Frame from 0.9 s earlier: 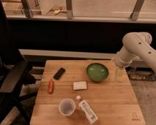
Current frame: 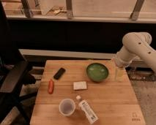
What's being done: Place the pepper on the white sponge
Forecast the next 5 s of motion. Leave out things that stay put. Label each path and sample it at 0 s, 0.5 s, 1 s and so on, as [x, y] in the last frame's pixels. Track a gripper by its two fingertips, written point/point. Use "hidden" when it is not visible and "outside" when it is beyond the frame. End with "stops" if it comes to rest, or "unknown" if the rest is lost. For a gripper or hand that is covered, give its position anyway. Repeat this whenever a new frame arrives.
robot's right gripper: [116, 80]/[109, 65] [116, 81]/[109, 65] [116, 81]/[109, 65] [114, 78]/[107, 62] [90, 74]/[78, 60] [84, 77]/[71, 62] [74, 78]/[59, 67] [59, 83]/[44, 73] [54, 86]/[39, 77] [54, 87]/[38, 80] [54, 90]/[40, 83]

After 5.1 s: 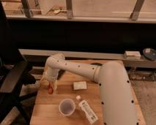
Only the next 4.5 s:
red pepper: [51, 87] [51, 87] [52, 83] [55, 79] [62, 80] [69, 86] [73, 86] [79, 84] [78, 84] [78, 84]
robot's right gripper: [54, 91]/[40, 83] [52, 93]/[44, 88] [50, 88]/[49, 88] [52, 81]/[51, 81] [60, 84]/[59, 83] [68, 90]/[67, 90] [69, 90]/[68, 89] [78, 88]/[76, 86] [79, 92]/[73, 82] [83, 91]/[76, 78]

